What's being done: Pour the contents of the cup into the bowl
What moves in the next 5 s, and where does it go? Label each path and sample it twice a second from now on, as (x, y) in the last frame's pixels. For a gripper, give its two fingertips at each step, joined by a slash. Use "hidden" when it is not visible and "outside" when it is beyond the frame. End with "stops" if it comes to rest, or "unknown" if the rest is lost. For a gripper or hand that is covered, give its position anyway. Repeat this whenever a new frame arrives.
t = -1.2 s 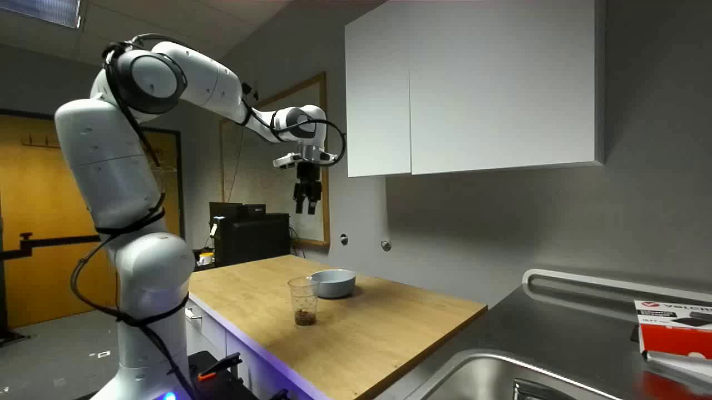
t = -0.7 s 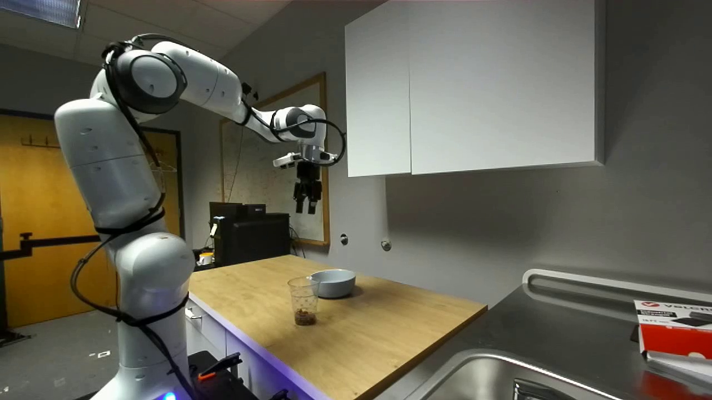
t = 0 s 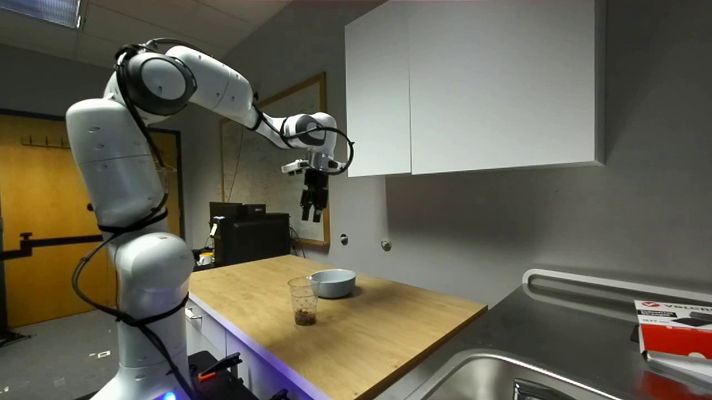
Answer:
clear plastic cup: (304, 301) (304, 301) (304, 301) (304, 301) (304, 301) (304, 301) (304, 301) (304, 301) (304, 301) (304, 301) (308, 284)
gripper: (317, 221)/(306, 220) (314, 245)/(308, 239) (295, 265)/(296, 254) (274, 287)/(283, 274) (265, 295)/(279, 281) (269, 277)/(282, 263) (280, 279)/(298, 266) (281, 292)/(302, 281) (282, 307)/(298, 301) (289, 307)/(292, 306) (298, 290)/(299, 290)

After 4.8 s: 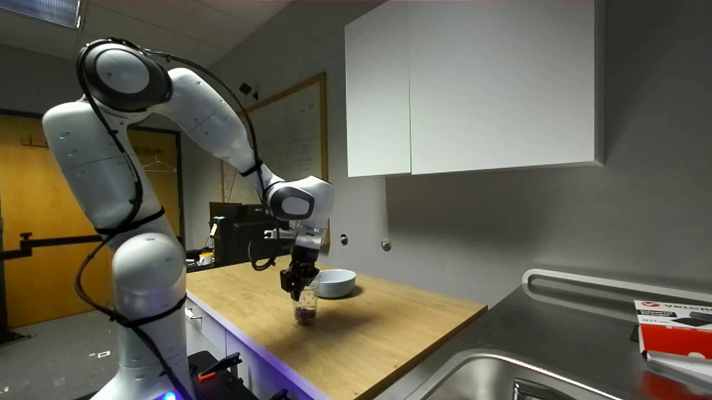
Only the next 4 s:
clear plastic cup: (305, 300) (314, 261) (325, 242) (332, 239) (335, 240) (337, 241) (338, 237) (337, 231) (336, 227)
gripper: (294, 301)/(295, 301) (305, 265)/(307, 265) (318, 240)/(320, 240) (330, 248)/(331, 248) (336, 248)/(337, 248) (335, 244)/(336, 244) (329, 231)/(330, 232) (329, 227)/(330, 227) (330, 224)/(331, 224)

